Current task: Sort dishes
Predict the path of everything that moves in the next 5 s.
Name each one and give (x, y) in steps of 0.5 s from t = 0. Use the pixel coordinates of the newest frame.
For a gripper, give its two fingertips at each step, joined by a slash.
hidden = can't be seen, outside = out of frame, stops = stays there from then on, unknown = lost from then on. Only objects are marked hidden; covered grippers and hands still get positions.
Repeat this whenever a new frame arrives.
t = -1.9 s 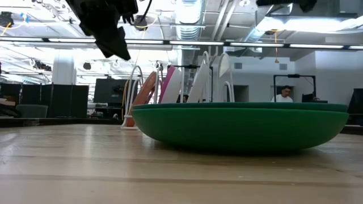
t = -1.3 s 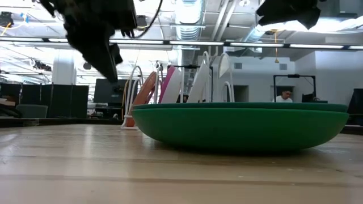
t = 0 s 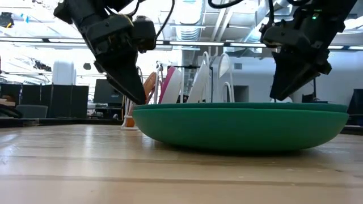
dark green plate: (240, 123) (240, 123) (240, 123) (237, 122) (237, 121) (238, 121) (239, 121) (239, 117) (239, 116) (236, 103) (243, 101)
lighter green plate: (240, 129) (240, 129) (240, 129) (238, 129) (237, 129) (239, 129) (239, 128) (240, 124) (239, 124) (237, 112) (243, 111)
robot's left gripper: (142, 104)/(142, 99) (149, 109)/(150, 105) (159, 102)/(162, 98) (157, 103)/(160, 99) (144, 111)/(143, 107) (142, 113)/(141, 110) (143, 113)/(141, 110) (143, 113)/(141, 110) (145, 112)/(143, 110) (147, 120)/(145, 119) (152, 122)/(150, 121)
robot's right gripper: (270, 96)/(276, 98) (271, 96)/(279, 98) (273, 96)/(281, 99) (283, 104)/(293, 108) (289, 124)/(298, 125) (289, 123)/(296, 123) (290, 119)/(291, 119) (283, 103)/(284, 104) (282, 103)/(284, 103) (279, 102)/(281, 103) (283, 102)/(285, 103)

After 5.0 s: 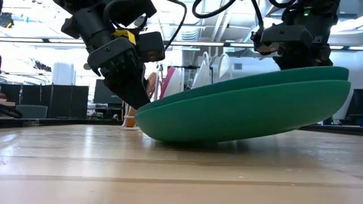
dark green plate: (243, 101) (244, 99) (252, 104) (251, 114) (255, 118) (258, 113) (261, 104) (258, 102) (253, 100) (246, 98) (237, 96)
lighter green plate: (243, 111) (245, 109) (253, 112) (251, 121) (255, 125) (258, 120) (261, 112) (259, 110) (254, 109) (247, 113) (238, 120)
robot's left gripper: (152, 122)/(150, 121) (150, 123)/(148, 121) (151, 122)/(149, 120) (151, 116)/(148, 112) (148, 108)/(144, 104) (151, 67)/(148, 58) (148, 62)/(146, 54) (158, 62)/(158, 56) (165, 54)/(163, 49) (171, 45)/(171, 38) (172, 68)/(174, 64)
robot's right gripper: (283, 102)/(285, 103) (281, 103)/(283, 103) (287, 104)/(288, 104) (280, 104)/(281, 104) (270, 100)/(270, 100) (266, 92)/(267, 92) (259, 65)/(259, 65) (254, 66)/(254, 66) (251, 63)/(252, 63) (243, 59)/(243, 59) (239, 57)/(240, 57)

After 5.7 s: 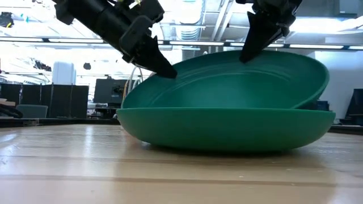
dark green plate: (225, 93) (223, 90) (221, 87) (223, 89) (224, 90) (218, 65) (207, 24) (210, 7) (223, 5) (236, 3) (237, 1)
lighter green plate: (226, 129) (221, 129) (217, 129) (219, 129) (221, 129) (223, 128) (226, 128) stops
robot's left gripper: (174, 74)/(174, 74) (177, 70)/(177, 70) (182, 58)/(182, 58) (183, 57)/(183, 57) (183, 56)/(183, 56) (171, 28)/(173, 22) outside outside outside outside outside
robot's right gripper: (240, 57)/(240, 57) (243, 54)/(245, 56) (244, 52)/(250, 57) (242, 67)/(247, 68) (242, 67)/(242, 67) (237, 44)/(237, 44) (226, 1)/(226, 1) outside outside outside outside

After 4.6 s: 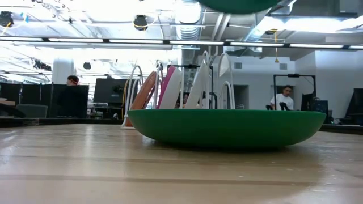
dark green plate: (239, 2) (236, 1) (231, 0) (226, 0) hidden hidden hidden (264, 3) hidden hidden hidden

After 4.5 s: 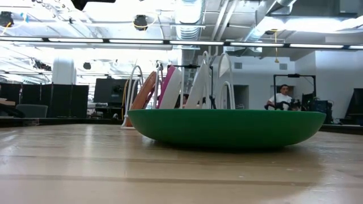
robot's left gripper: outside outside outside outside (121, 4)/outside (128, 9)/outside (128, 5)/outside (127, 6)/outside (125, 11)/(124, 0) stops

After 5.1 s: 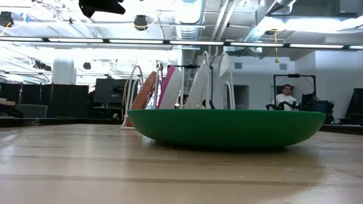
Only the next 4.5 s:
dark green plate: hidden hidden hidden hidden hidden hidden hidden (208, 2) (202, 2) (191, 2)
robot's left gripper: (125, 11)/(124, 1) (126, 10)/outside (126, 10)/outside (126, 10)/outside (126, 10)/outside outside outside outside outside outside

